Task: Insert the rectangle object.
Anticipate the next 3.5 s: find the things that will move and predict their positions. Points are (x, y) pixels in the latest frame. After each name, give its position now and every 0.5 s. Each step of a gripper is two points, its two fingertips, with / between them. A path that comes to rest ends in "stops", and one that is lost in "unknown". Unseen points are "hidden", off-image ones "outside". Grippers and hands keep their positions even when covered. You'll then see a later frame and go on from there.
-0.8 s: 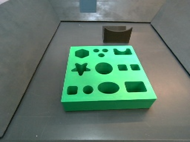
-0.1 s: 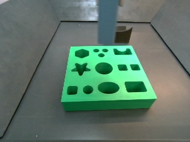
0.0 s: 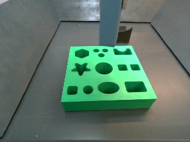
blue rectangular block: (110, 20) (112, 26) (123, 38) (135, 47) (142, 51) (140, 66) (136, 77) (133, 83)
gripper: (122, 6)/(103, 5) (124, 19)/(108, 15) (135, 35)/(121, 28) (149, 46)/(136, 38) (155, 53)/(146, 43) (151, 75)/(146, 62) (146, 82)/(141, 70) (143, 89)/(139, 77)

